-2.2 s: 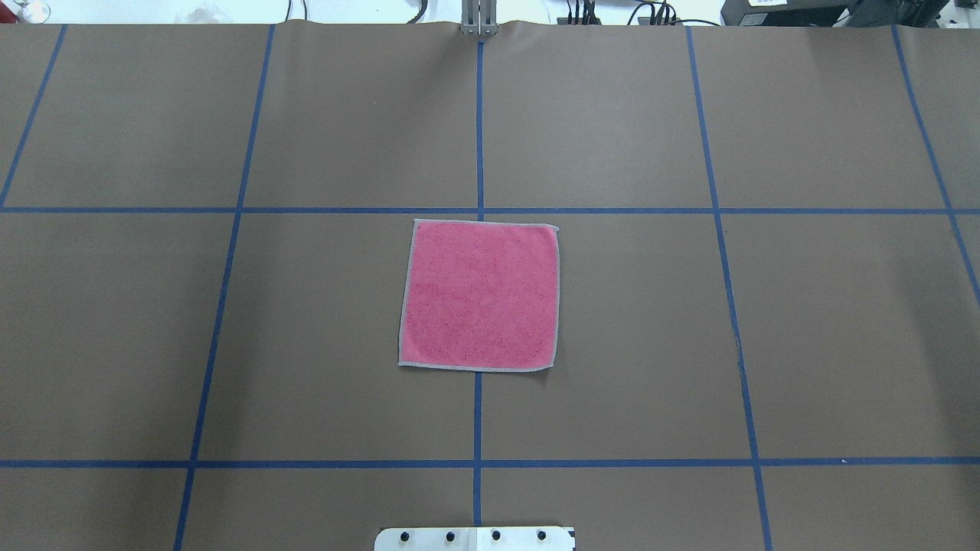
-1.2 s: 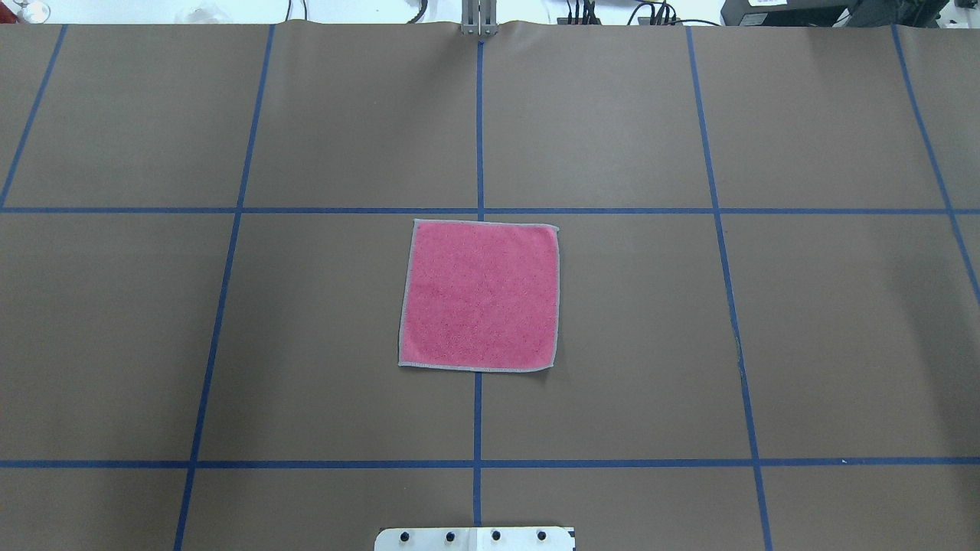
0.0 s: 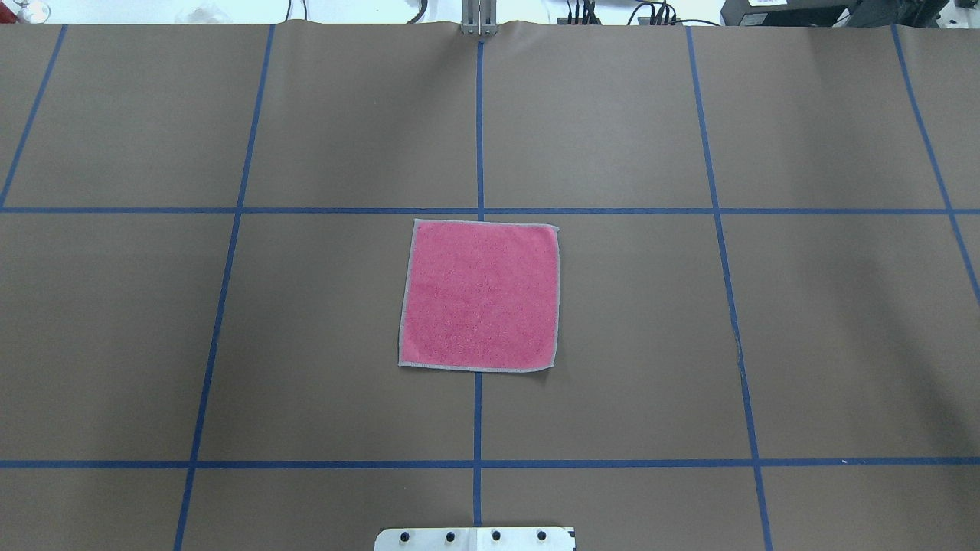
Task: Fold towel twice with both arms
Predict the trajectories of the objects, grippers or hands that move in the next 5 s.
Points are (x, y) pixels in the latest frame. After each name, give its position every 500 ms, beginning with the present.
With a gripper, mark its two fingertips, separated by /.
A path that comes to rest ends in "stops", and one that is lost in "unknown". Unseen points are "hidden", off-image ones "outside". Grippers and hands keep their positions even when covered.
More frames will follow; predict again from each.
robot's left gripper: outside (47, 218)/(97, 211) (170, 257)/(220, 238) (266, 298)/(314, 272) (331, 334)/(378, 305) (352, 345)/(398, 316) (352, 346)/(399, 317) (351, 346)/(397, 318) (350, 347)/(396, 318) (348, 348)/(395, 320) (361, 351)/(405, 325)
robot's right gripper: outside (860, 208)/(916, 227) (747, 237)/(798, 270) (651, 264)/(691, 301) (576, 295)/(607, 330) (539, 325)/(564, 356) (539, 350)/(557, 372) (543, 356)/(553, 369) (543, 357)/(553, 370) (545, 359)/(545, 359) (547, 355)/(547, 355)

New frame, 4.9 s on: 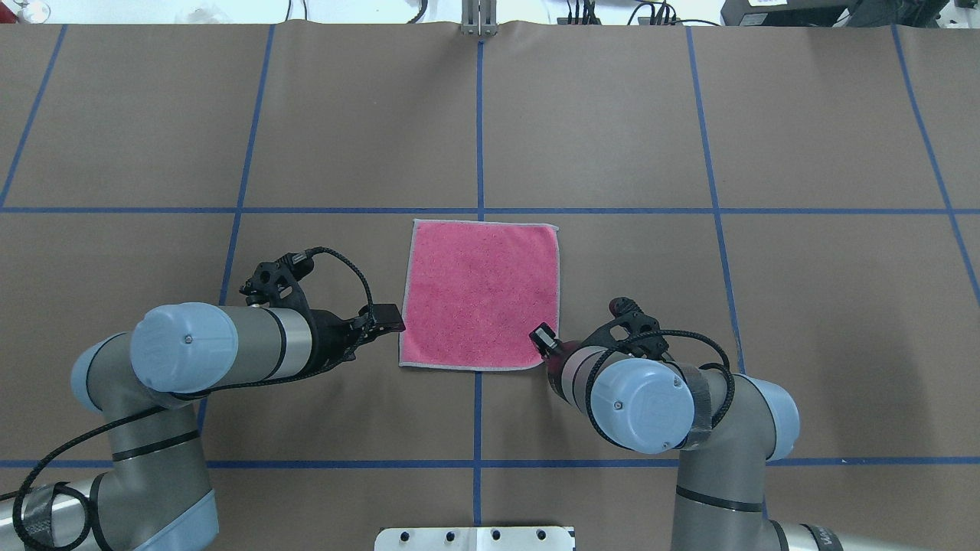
robot's left gripper: (356, 352)/(401, 325) (375, 349)/(418, 325) (390, 347)/(433, 323) (396, 346)/(439, 322) (402, 343)/(444, 320) (404, 341)/(446, 318) (407, 342)/(449, 318) (405, 345)/(450, 320) (406, 354)/(452, 331) (406, 348)/(451, 325) (399, 339)/(445, 316)

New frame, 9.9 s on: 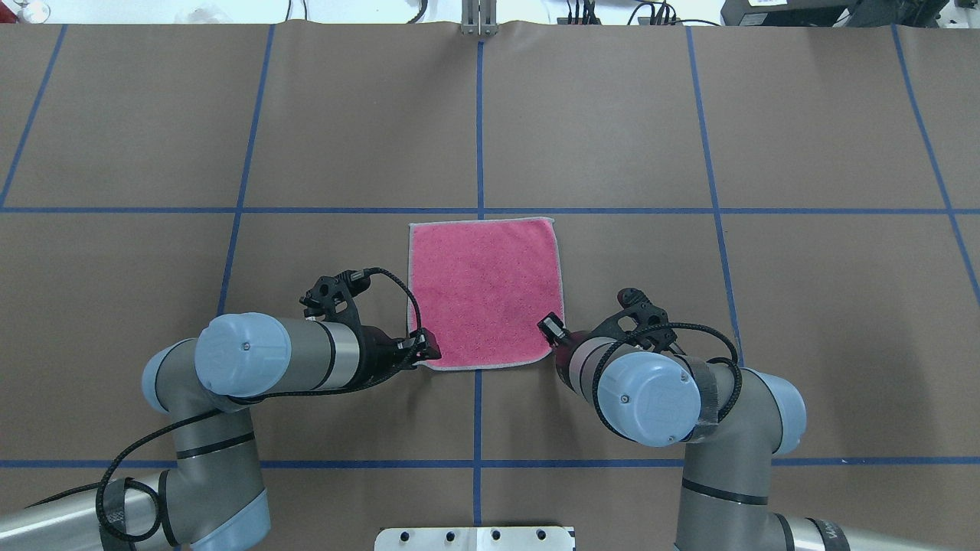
robot's left gripper: (416, 361)/(440, 351) (420, 370)/(437, 363) (424, 370)/(435, 366) (426, 369)/(435, 365) (425, 367)/(434, 363) (428, 364)/(430, 363) (434, 363)/(435, 362) (441, 359)/(442, 359) (434, 330)/(435, 330) (428, 292)/(429, 292) (424, 280)/(425, 280)
robot's right gripper: (555, 344)/(555, 344) (555, 343)/(555, 343) (555, 343)/(555, 343) (556, 341)/(556, 341) (556, 339)/(556, 339) (556, 339)/(556, 339) (557, 336)/(557, 336) (558, 341)/(558, 341) (557, 329)/(557, 329) (553, 292)/(553, 292) (559, 257)/(559, 257)

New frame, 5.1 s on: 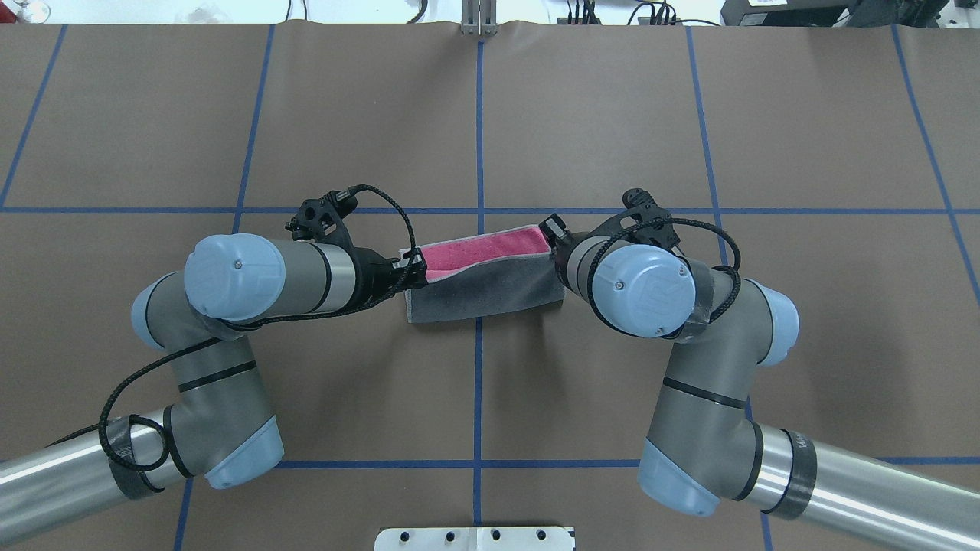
robot's left gripper: (423, 280)/(423, 279) (424, 275)/(424, 275) (422, 266)/(423, 265) (419, 265)/(420, 265) (419, 265)/(420, 265) (418, 266)/(418, 266) (417, 266)/(419, 265) (393, 267)/(432, 247) (391, 272)/(435, 247) (393, 282)/(433, 247) (408, 303)/(444, 265)
robot's right gripper: (558, 249)/(558, 249) (560, 233)/(560, 233) (550, 222)/(550, 222) (547, 218)/(547, 218) (543, 217)/(543, 217) (543, 217)/(543, 217) (539, 214)/(539, 214) (530, 191)/(552, 214) (558, 169)/(604, 200) (640, 148)/(695, 161) (769, 120)/(828, 115)

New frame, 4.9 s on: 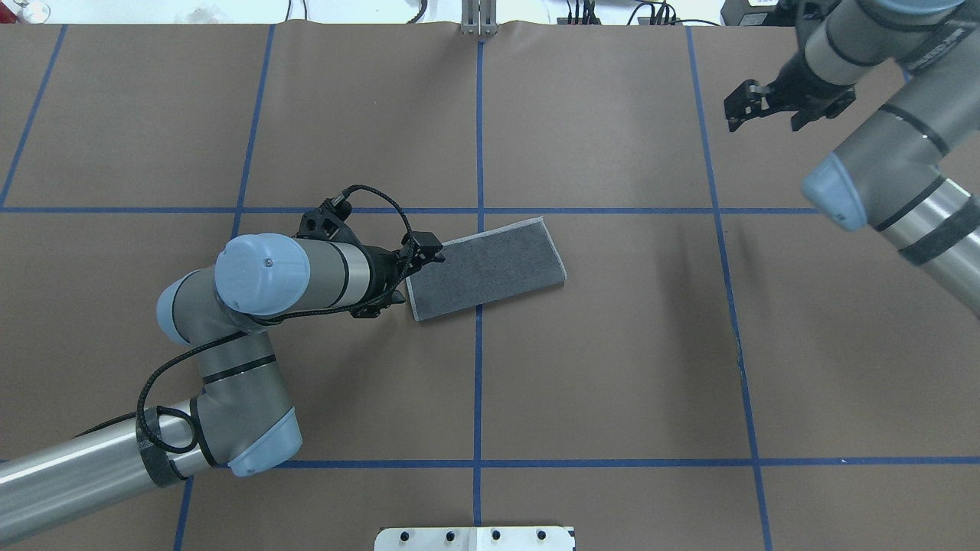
pink and grey towel: (484, 269) (484, 269) (484, 269) (484, 269) (484, 269) (484, 269) (481, 269) (471, 269) (462, 269) (451, 266) (443, 262)
robot's left gripper: (404, 295)/(440, 258) (415, 321)/(451, 285) (417, 324)/(447, 290) (417, 322)/(440, 288) (418, 322)/(435, 290) (416, 319)/(428, 294) (418, 313)/(424, 299) (421, 305)/(421, 304) (398, 291)/(398, 291) (376, 263)/(377, 263) (368, 250)/(368, 249)
robot's right gripper: (732, 126)/(789, 126) (840, 112)/(899, 102) (857, 110)/(916, 100) (858, 108)/(918, 98) (858, 107)/(918, 97) (858, 106)/(918, 96) (859, 107)/(918, 97) (859, 107)/(919, 98) (875, 115)/(934, 106) (974, 150)/outside outside

